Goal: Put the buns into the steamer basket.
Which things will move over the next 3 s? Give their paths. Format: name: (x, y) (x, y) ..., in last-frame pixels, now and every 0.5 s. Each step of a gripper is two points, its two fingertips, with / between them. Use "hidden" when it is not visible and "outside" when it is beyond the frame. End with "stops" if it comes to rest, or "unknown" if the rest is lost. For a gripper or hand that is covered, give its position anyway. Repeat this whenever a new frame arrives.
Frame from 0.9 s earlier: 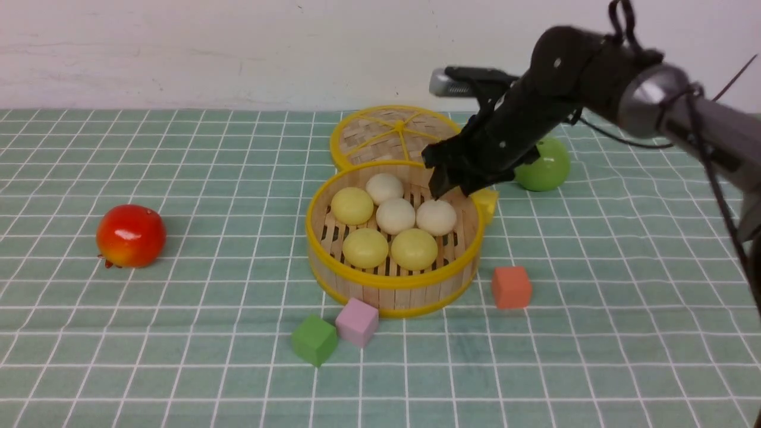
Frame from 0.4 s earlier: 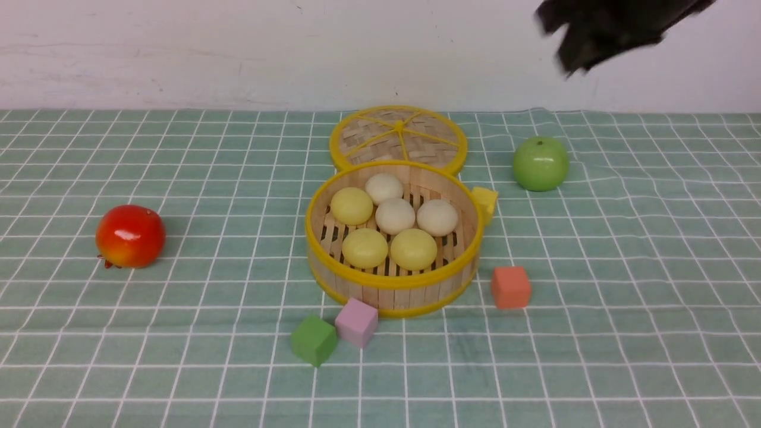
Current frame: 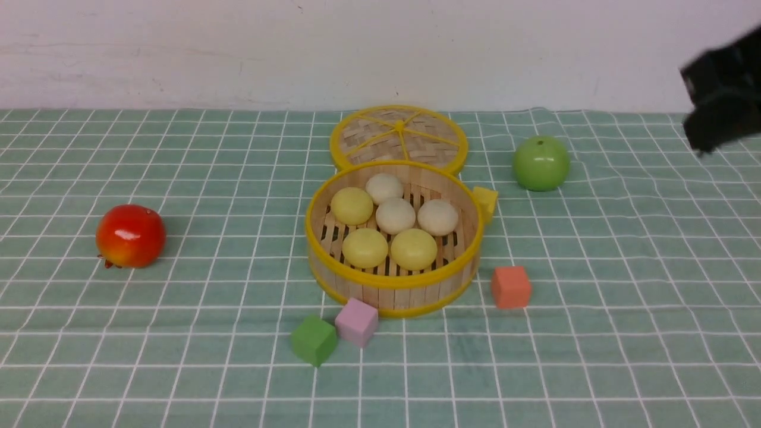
robot's right gripper: (683, 114)/(683, 114) outside outside outside outside stops

